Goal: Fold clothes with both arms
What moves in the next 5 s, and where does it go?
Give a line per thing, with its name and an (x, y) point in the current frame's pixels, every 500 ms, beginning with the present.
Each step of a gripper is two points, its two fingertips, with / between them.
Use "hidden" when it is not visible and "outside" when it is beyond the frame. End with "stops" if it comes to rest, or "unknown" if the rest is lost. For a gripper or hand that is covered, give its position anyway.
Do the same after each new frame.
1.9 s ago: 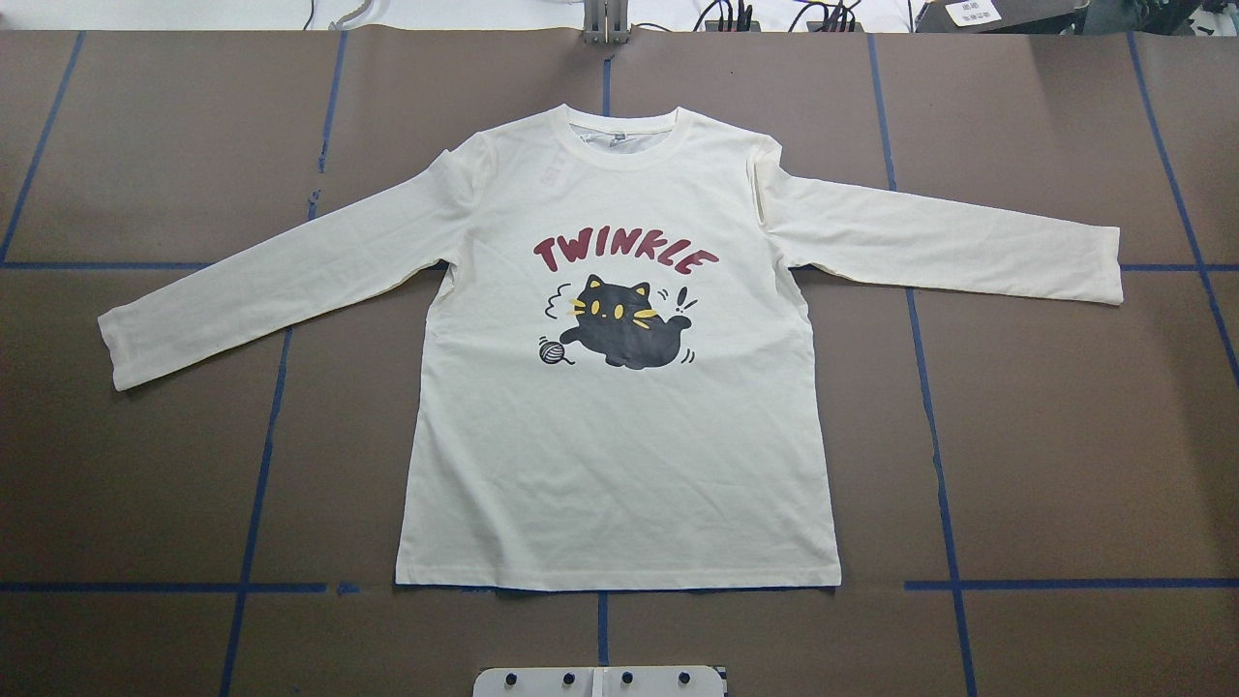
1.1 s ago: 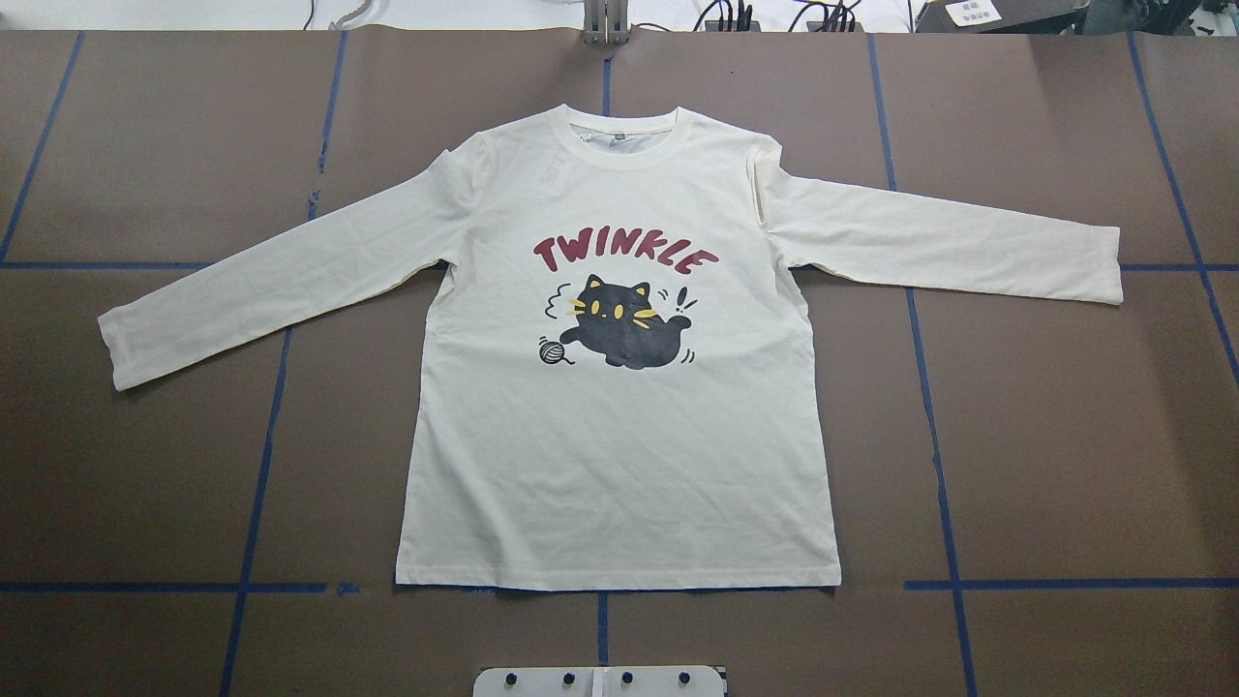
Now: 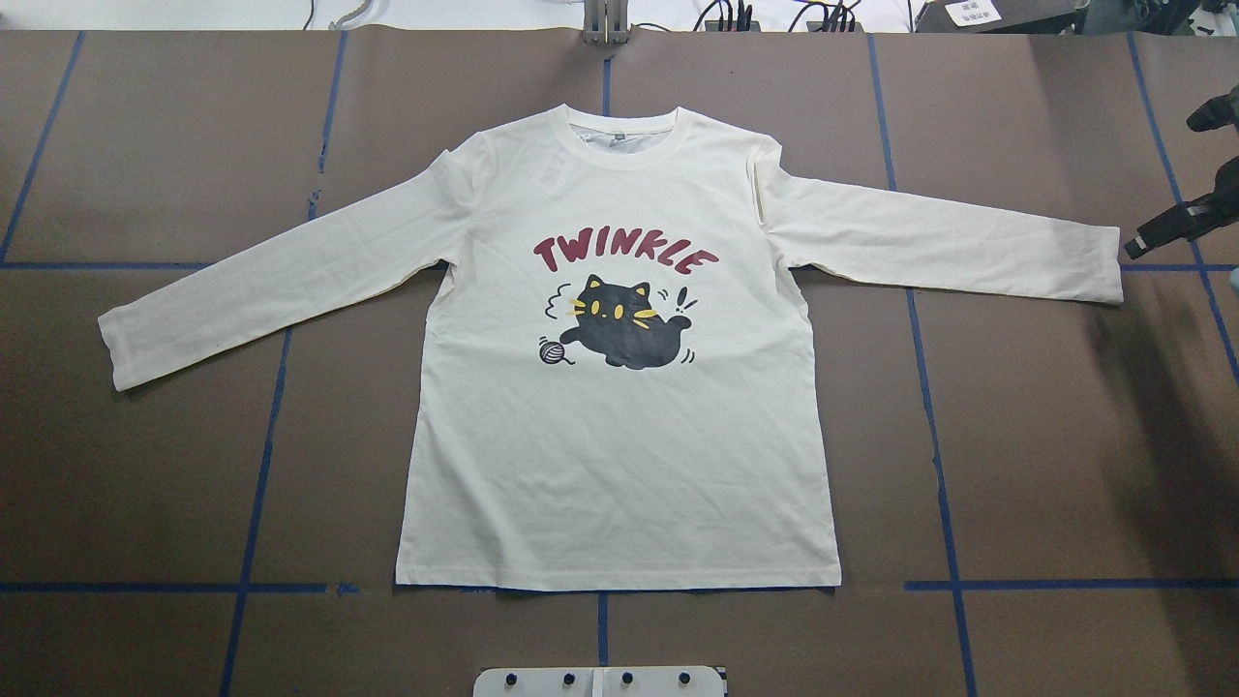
white long-sleeve cat shirt: (612, 343) (612, 343) (612, 343) (612, 343) (612, 343) (612, 343) (608, 343) (593, 343) (578, 346) (569, 351) (568, 352)
robot's right gripper: (1132, 253)/(1185, 236) (1099, 266)/(1150, 248) (1094, 269)/(1146, 250) (1090, 276)/(1140, 258) (1094, 274)/(1115, 266) (1093, 256)/(1094, 255) (1031, 208)/(1032, 208) (872, 139)/(874, 139) (668, 80)/(669, 80) (546, 130)/(547, 130) (478, 239)/(480, 239)

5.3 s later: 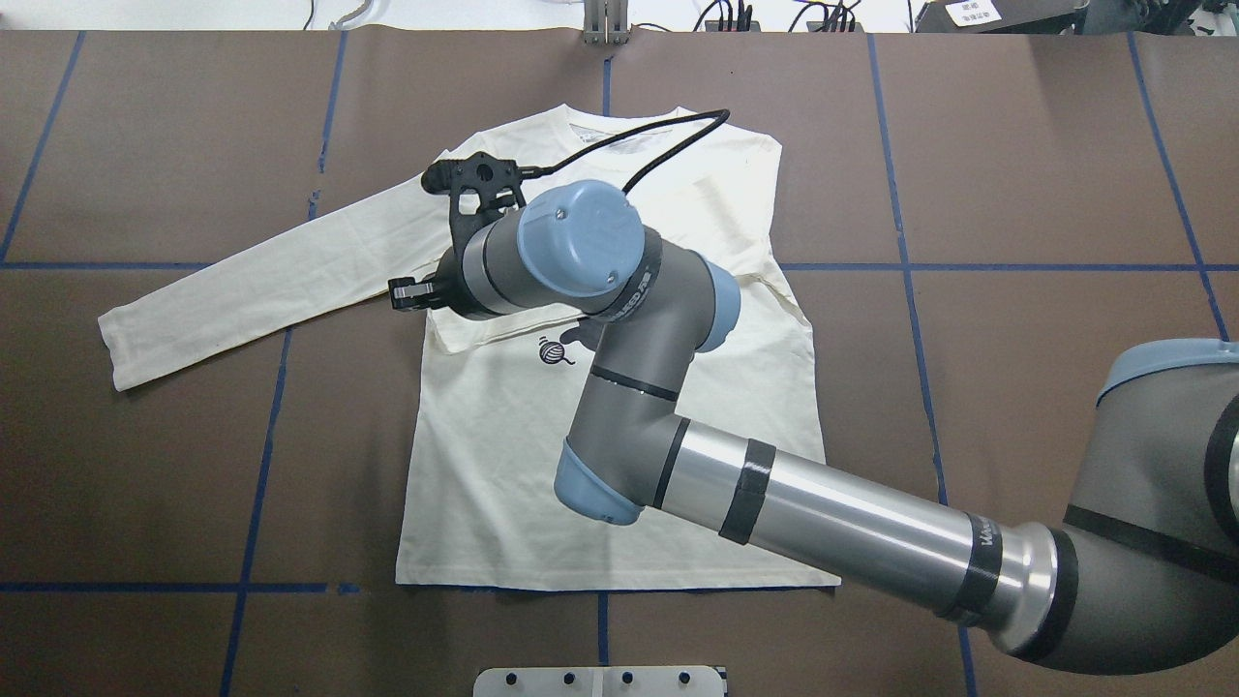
robot's left gripper: outside outside outside (49, 332)/(116, 311) (88, 357)/(153, 338) (94, 357)/(155, 342) (105, 350)/(153, 341) (103, 351)/(152, 342) (106, 351)/(149, 344) (121, 349)/(140, 346) (136, 344)/(137, 344)
robot's right gripper: (418, 299)/(437, 297) (395, 305)/(471, 302) (557, 230)/(630, 233) (750, 179)/(823, 170) (839, 163)/(910, 153) stops

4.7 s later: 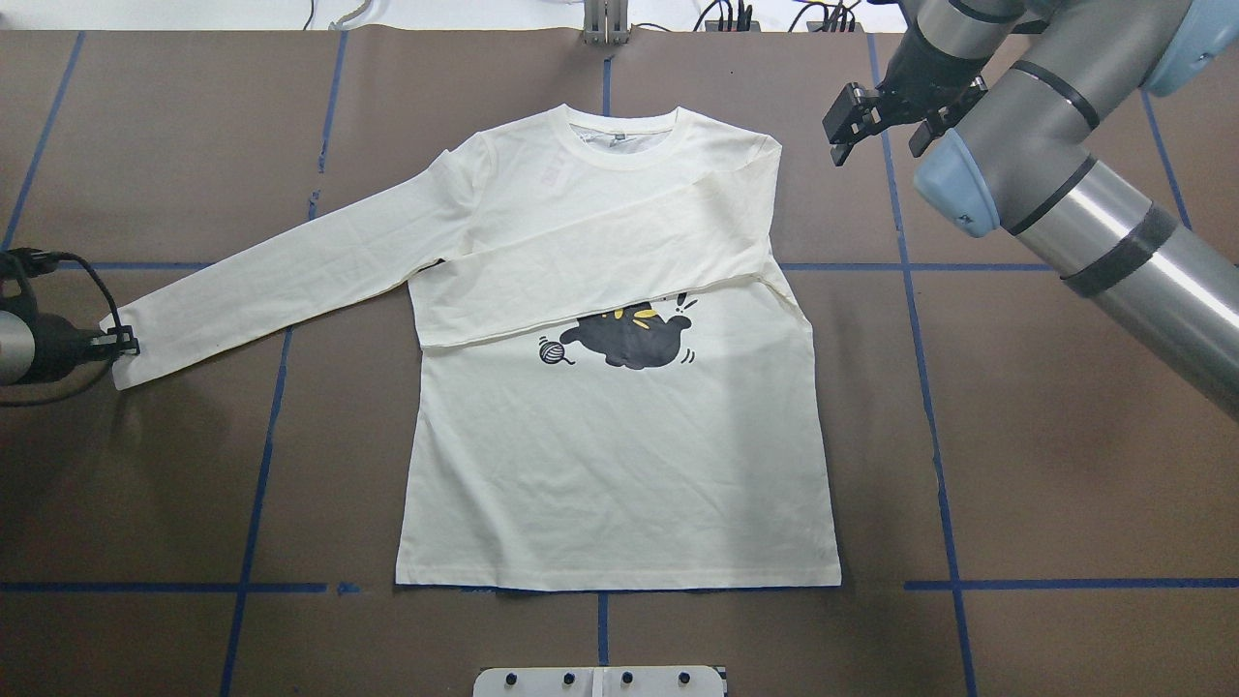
white long-sleeve cat shirt: (567, 352) (574, 352) (582, 353) (601, 354) (613, 358) stops
robot's left gripper: (123, 349)/(139, 346) (143, 338)/(144, 338) (227, 263)/(229, 263) (391, 149)/(393, 149) (619, 152)/(621, 152) (728, 227)/(729, 226) (767, 300)/(784, 292) (709, 304)/(779, 276) (504, 303)/(581, 297) (356, 333)/(443, 339) (341, 336)/(429, 343)
robot's right gripper: (837, 161)/(908, 153) (840, 162)/(911, 154) (929, 182)/(1002, 177) (1056, 220)/(1130, 215) (1085, 234)/(1158, 230) (1086, 237)/(1160, 234) (1085, 238)/(1158, 235) (1050, 245)/(1122, 243) (894, 332)/(966, 335) (826, 469)/(896, 475) (793, 546)/(865, 553)

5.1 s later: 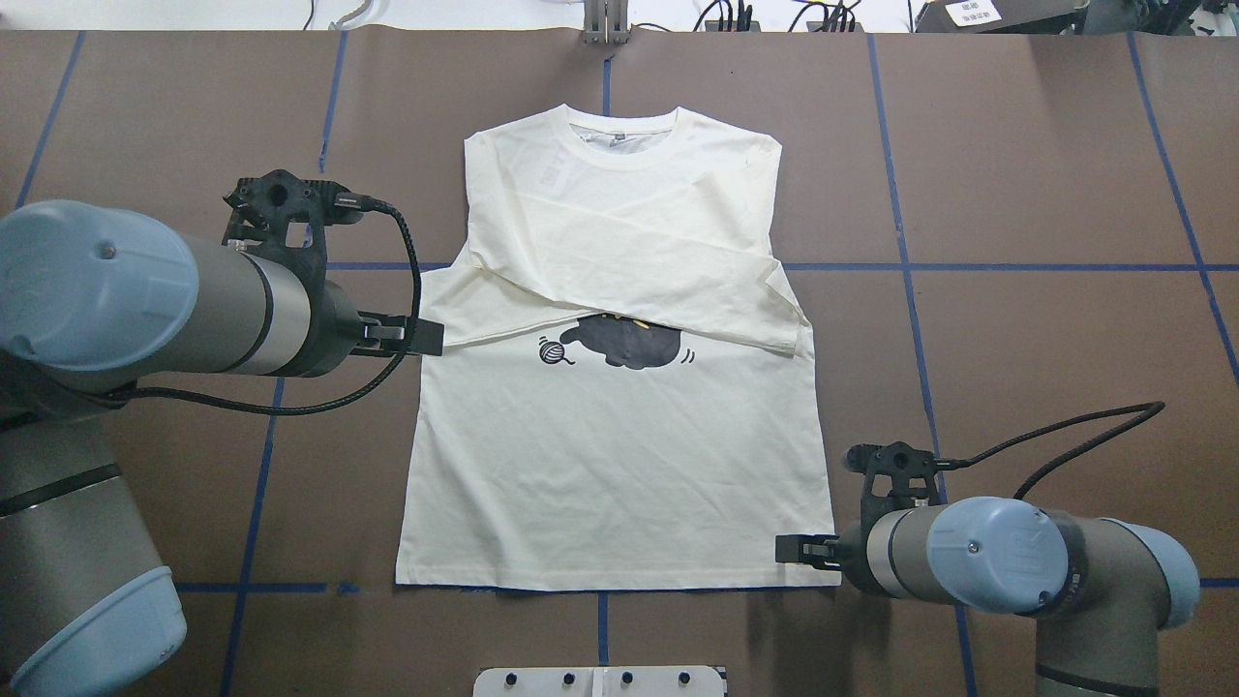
robot's left gripper: (341, 336)/(429, 343) (342, 336)/(430, 343) (342, 335)/(430, 342) (342, 342)/(429, 346) (336, 455)/(413, 436) (354, 586)/(422, 561) (366, 599)/(425, 578) (370, 579)/(422, 560) (377, 567)/(424, 550) stops
robot's right gripper: (790, 551)/(862, 557) (789, 565)/(846, 570) (810, 566)/(818, 567) (813, 562)/(815, 562) (810, 545)/(812, 545) (802, 537)/(804, 537) stops

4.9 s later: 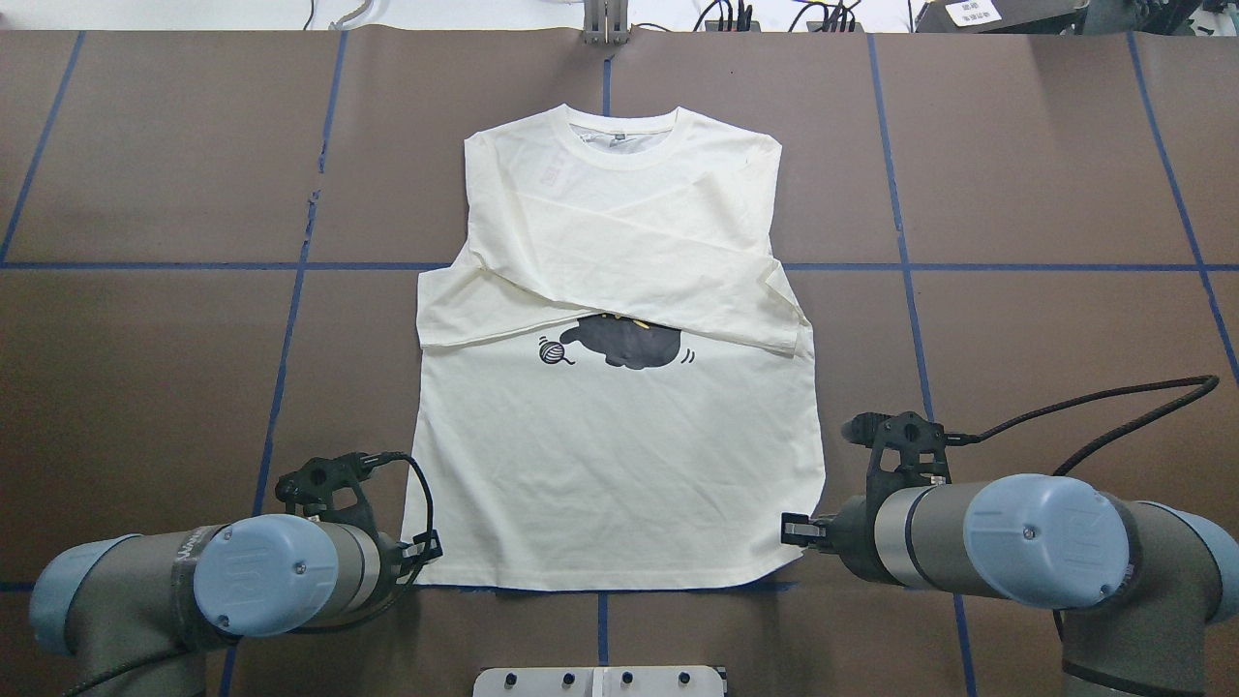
white long-sleeve cat shirt: (616, 358) (616, 358) (616, 358) (610, 370) (599, 457) (593, 456) (595, 389) (589, 353) (585, 340) (585, 329) (588, 323)
robot's left gripper: (382, 570)/(419, 557) (398, 565)/(407, 562) (403, 560)/(403, 560) (366, 563)/(367, 563) (338, 660)/(339, 660) (334, 653)/(336, 653) (341, 454)/(342, 454) (347, 316)/(348, 316) (362, 268)/(363, 268) (363, 236)/(364, 235) (376, 225)/(377, 225)
robot's right gripper: (798, 534)/(800, 534) (798, 533)/(800, 533) (802, 533)/(804, 533) (839, 549)/(841, 549) (871, 628)/(873, 628) (852, 566)/(855, 566) (839, 393)/(841, 393) (795, 275)/(797, 276) (782, 228)/(784, 228) (773, 207)/(775, 208) (763, 197)/(765, 198)

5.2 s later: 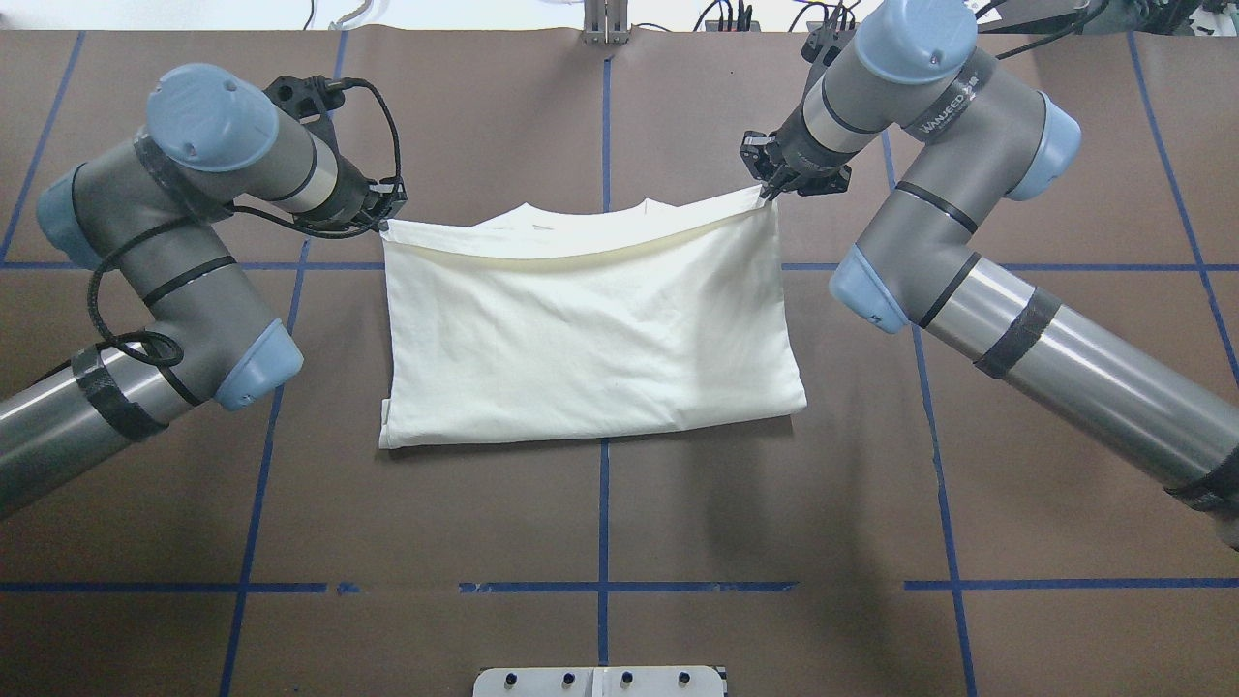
white long-sleeve cat shirt: (591, 321) (592, 321) (592, 323) (592, 325) (592, 325) (592, 325) (592, 325) (591, 325) (612, 350) (649, 391) (716, 494)
robot's left gripper: (382, 225)/(383, 224) (386, 224)/(387, 224) (389, 222)/(391, 221) (368, 224)/(413, 212) (360, 223)/(429, 202) (368, 223)/(437, 200) (372, 223)/(441, 200) (376, 228)/(445, 204) (377, 231)/(446, 206) (390, 241)/(459, 217) (406, 261)/(475, 237)
robot's right gripper: (765, 194)/(767, 194) (768, 195)/(770, 196) (759, 201)/(762, 202) (740, 204)/(779, 217) (734, 303)/(799, 319) (744, 385)/(814, 397) (752, 401)/(821, 411) (763, 392)/(815, 399) (780, 400)/(783, 400) (821, 514)/(823, 514) outside

